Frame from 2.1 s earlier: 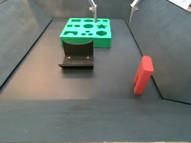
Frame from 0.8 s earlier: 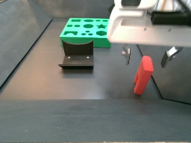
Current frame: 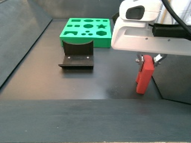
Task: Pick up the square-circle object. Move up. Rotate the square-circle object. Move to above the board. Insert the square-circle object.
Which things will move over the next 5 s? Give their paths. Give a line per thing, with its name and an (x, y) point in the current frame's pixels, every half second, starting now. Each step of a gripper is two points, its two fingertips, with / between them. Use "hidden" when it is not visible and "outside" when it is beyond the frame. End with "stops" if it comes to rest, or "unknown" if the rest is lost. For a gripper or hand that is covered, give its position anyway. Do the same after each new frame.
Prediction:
red square-circle peg: (145, 74) (147, 75) (150, 70) (147, 53) (133, 25) (126, 10) (126, 8) (124, 21) (122, 33) (120, 44) (119, 49)
gripper: (138, 69)/(151, 71) (140, 70)/(154, 71) (142, 67)/(156, 68) (143, 52)/(157, 53) (126, 20)/(140, 21) outside outside (118, 10)/(130, 10) (116, 28)/(127, 28) (114, 42)/(124, 42) (113, 45)/(123, 45)

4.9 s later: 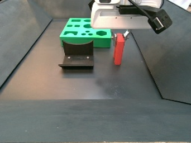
red square-circle peg: (119, 49) (119, 49) (119, 49) (119, 49) (119, 49) (119, 49) (119, 49) (119, 49) (119, 49) (120, 47) (123, 38)
gripper: (113, 45)/(123, 45) (107, 44)/(128, 44) (109, 29)/(132, 30) (109, 27)/(134, 30) (111, 26)/(133, 32) (113, 25)/(130, 33) (117, 24)/(127, 34) (119, 24)/(124, 35) (118, 36)/(122, 47) (118, 46)/(119, 51) (121, 37)/(123, 42)

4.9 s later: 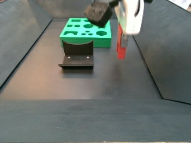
red square-circle peg: (122, 41) (126, 28) (130, 13) (135, 1) hidden hidden hidden hidden hidden hidden (104, 1)
gripper: (120, 39)/(122, 44) (124, 25)/(126, 30) (128, 7)/(131, 11) outside outside outside outside outside outside outside outside

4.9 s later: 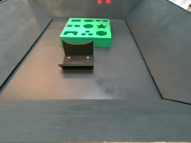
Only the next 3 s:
red square-circle peg: (104, 0) (102, 4) (100, 7) (102, 10) (101, 10) (102, 10) (102, 13)
gripper: outside outside (97, 9)/(103, 9) (98, 10)/(104, 10) stops

